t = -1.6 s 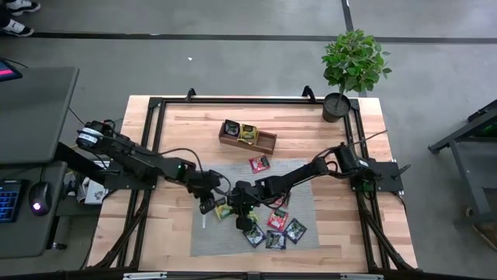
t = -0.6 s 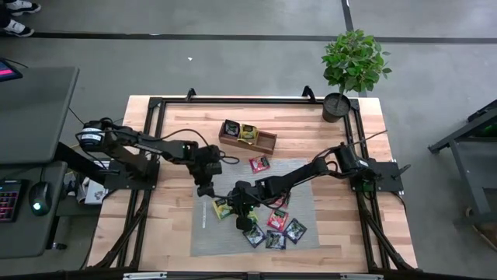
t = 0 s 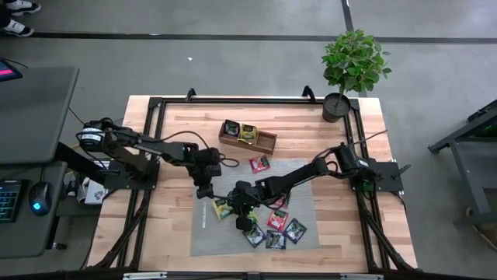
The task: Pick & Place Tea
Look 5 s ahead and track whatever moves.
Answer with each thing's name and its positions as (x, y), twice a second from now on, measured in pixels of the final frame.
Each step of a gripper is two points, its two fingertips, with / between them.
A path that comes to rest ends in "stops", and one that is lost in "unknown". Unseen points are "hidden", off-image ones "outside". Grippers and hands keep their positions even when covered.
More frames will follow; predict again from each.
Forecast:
robot's left gripper: (213, 194)/(213, 198) (213, 192)/(215, 199) (215, 200)/(217, 206) (212, 203)/(214, 209) (216, 201)/(218, 207) (214, 201)/(216, 207) (213, 204)/(215, 210) (216, 204)/(218, 211) (218, 205)/(218, 207) stops
robot's right gripper: (233, 212)/(233, 212) (233, 212)/(233, 212) (233, 211)/(233, 211) (233, 211)/(233, 211) (233, 211)/(233, 211) (233, 211)/(233, 211) (232, 211)/(232, 211) (229, 211)/(229, 211) (229, 211)/(229, 211) (230, 209)/(230, 209) (263, 185)/(263, 185)

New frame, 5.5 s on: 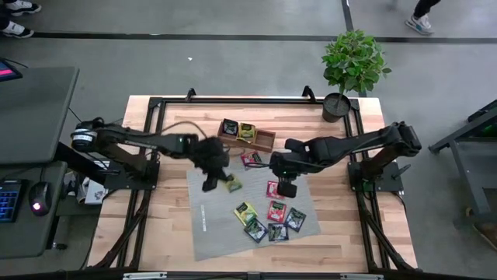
yellow tea packet: (231, 183) (240, 141) (242, 138) (246, 135) stops
robot's left gripper: (227, 180)/(227, 180) (234, 141)/(234, 141) (236, 138)/(236, 138) (242, 128)/(242, 128) (241, 132)/(241, 132) (248, 123)/(246, 128) (246, 139)/(244, 148) (233, 185)/(233, 193) (230, 199)/(231, 208) (234, 205)/(234, 213) (236, 206)/(236, 214)
robot's right gripper: (279, 172)/(279, 172) (273, 179)/(273, 179) (273, 179)/(273, 179) (273, 176)/(273, 176) (273, 175)/(273, 175) (274, 175)/(274, 175) (269, 176)/(269, 176) (261, 196)/(261, 196) (250, 209)/(250, 209) (252, 219)/(252, 219) (254, 217)/(254, 217)

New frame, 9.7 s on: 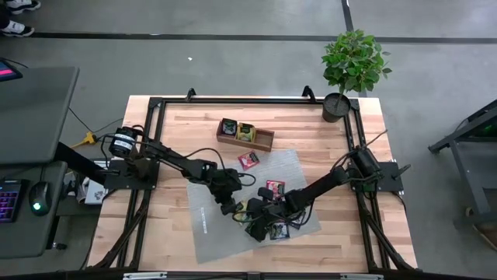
yellow tea packet: (244, 212) (243, 213) (243, 213) (243, 204) (242, 172) (242, 142) (244, 133) (244, 133) (244, 132) hidden hidden
robot's left gripper: (234, 211)/(235, 213) (235, 212)/(235, 212) (235, 211)/(235, 211) (238, 205)/(238, 205) (235, 173)/(235, 173) (234, 130)/(234, 130) (239, 125)/(239, 125) (239, 127)/(239, 127) (240, 123)/(238, 129) (244, 134)/(242, 140) (255, 153)/(254, 160)
robot's right gripper: (248, 215)/(248, 215) (248, 216)/(248, 216) (259, 203)/(259, 203) (283, 186)/(283, 186) (281, 195)/(281, 195) (275, 191)/(275, 191) (272, 186)/(272, 186) (272, 186)/(272, 186) (274, 187)/(274, 187) (283, 190)/(283, 190) (286, 195)/(286, 195)

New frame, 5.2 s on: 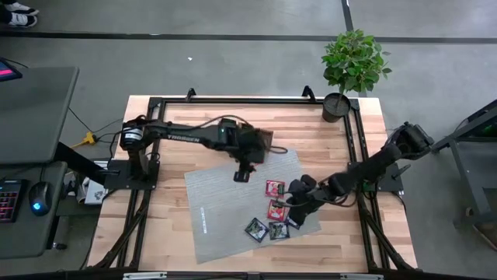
robot's left gripper: (257, 163)/(256, 170) (262, 194)/(262, 196) (259, 203)/(259, 203) (242, 209)/(242, 209) (242, 225)/(242, 225) (243, 222)/(243, 222) (243, 221)/(243, 221) (244, 220)/(244, 220) (247, 223)/(247, 225) (248, 222)/(248, 231) (249, 220)/(249, 229)
robot's right gripper: (286, 202)/(286, 202) (287, 205)/(287, 205) (284, 211)/(284, 211) (269, 220)/(269, 220) (261, 236)/(261, 236) (263, 236)/(263, 236) (263, 236)/(263, 236) (263, 236)/(263, 236) (263, 234)/(263, 234) (264, 232)/(264, 232) (264, 229)/(264, 229)

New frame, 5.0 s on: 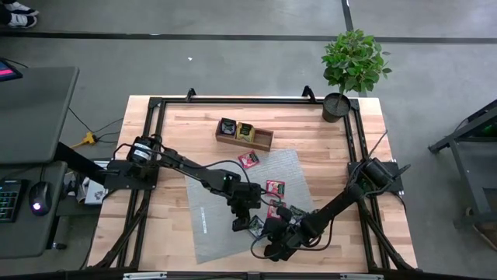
black tea packet: (257, 227) (257, 227) (257, 227) (255, 225) (254, 223) (254, 222) (254, 215) (254, 183) (247, 152) (238, 141) (230, 130)
robot's left gripper: (249, 220)/(249, 229) (249, 221)/(250, 229) (249, 222)/(250, 229) (249, 222)/(250, 230) (250, 222)/(250, 226) (249, 223)/(249, 223) (254, 215)/(254, 215) (253, 180)/(253, 180) (249, 140)/(249, 140) (228, 118)/(228, 118) (224, 118)/(224, 118)
robot's right gripper: (264, 229)/(264, 229) (264, 231)/(264, 231) (263, 228)/(263, 228) (258, 224)/(258, 224) (257, 224)/(257, 224) (258, 225)/(258, 225) (284, 216)/(284, 216) (295, 200)/(295, 200) (299, 191)/(299, 191) (293, 175)/(293, 175) (292, 173)/(292, 173)

